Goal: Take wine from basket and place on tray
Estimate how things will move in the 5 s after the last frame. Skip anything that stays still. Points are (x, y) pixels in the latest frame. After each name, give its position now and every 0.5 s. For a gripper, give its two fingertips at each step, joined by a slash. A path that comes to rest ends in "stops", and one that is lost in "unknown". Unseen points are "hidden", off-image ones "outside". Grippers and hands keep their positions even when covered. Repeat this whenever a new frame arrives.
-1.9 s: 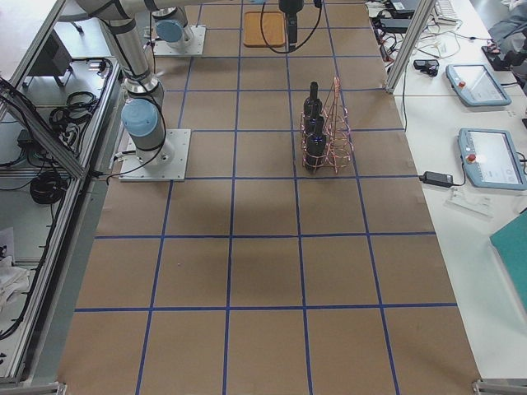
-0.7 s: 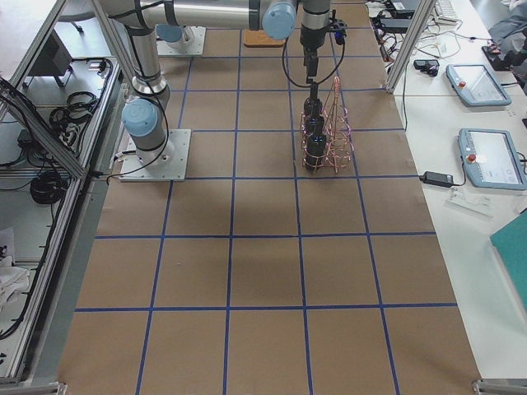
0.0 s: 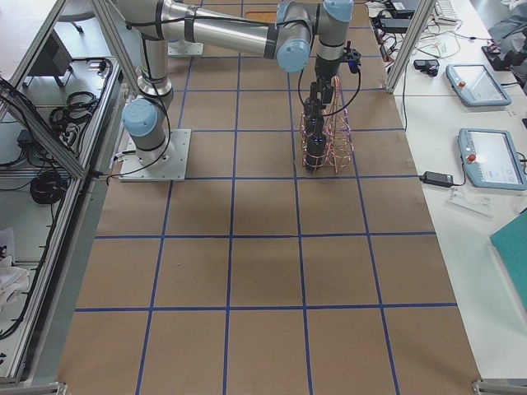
dark wine bottle: (314, 129) (314, 129) (313, 116) (313, 102) (295, 102) (276, 93) (269, 71) (263, 56) (254, 57) (245, 57) (245, 58)
robot's right gripper: (319, 93)/(323, 109) (316, 102)/(318, 113) (317, 103)/(319, 109) (316, 74)/(318, 80) (299, 74)/(301, 80) (276, 69)/(276, 75) (275, 43)/(274, 48) (258, 27)/(257, 31) (245, 29)/(244, 34) (243, 30)/(242, 36) (248, 25)/(247, 34)

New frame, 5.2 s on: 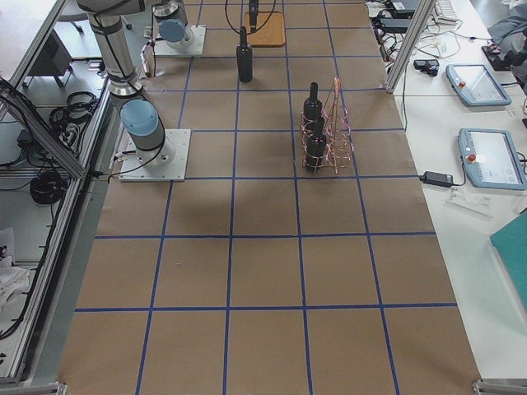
dark wine bottle: (245, 58) (245, 58) (245, 58) (245, 58) (245, 58) (245, 58) (245, 58) (246, 55) (251, 48) (256, 41) (259, 33)
robot's left gripper: outside outside outside/(254, 7) (253, 17)/(249, 28) (250, 27)/(245, 38) (246, 31)/(242, 42) (245, 34)/(241, 42) (242, 38)/(240, 43) (242, 38)/(240, 42) (244, 33)/(242, 36) (264, 1)/(262, 5)
robot's right gripper: (255, 24)/(254, 35) (276, 39)/(276, 51) (285, 48)/(286, 61) (287, 40)/(287, 56) (285, 31)/(283, 47) (289, 31)/(288, 47) (288, 37)/(287, 53) (287, 41)/(286, 57) (292, 45)/(293, 62) (291, 44)/(292, 61) (289, 42)/(291, 58)

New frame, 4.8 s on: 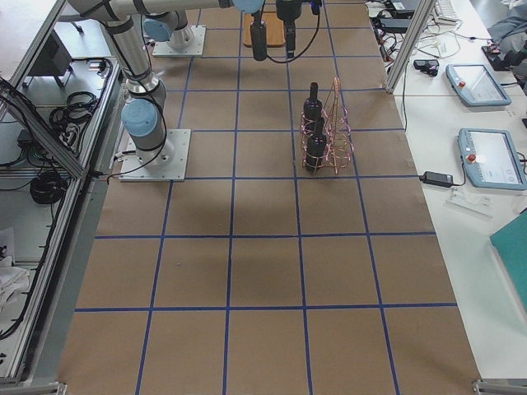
dark wine bottle: (259, 36) (261, 26) (264, 16) (266, 9) stops
robot's left gripper: (256, 13)/(255, 17) outside outside outside outside outside outside outside outside stops

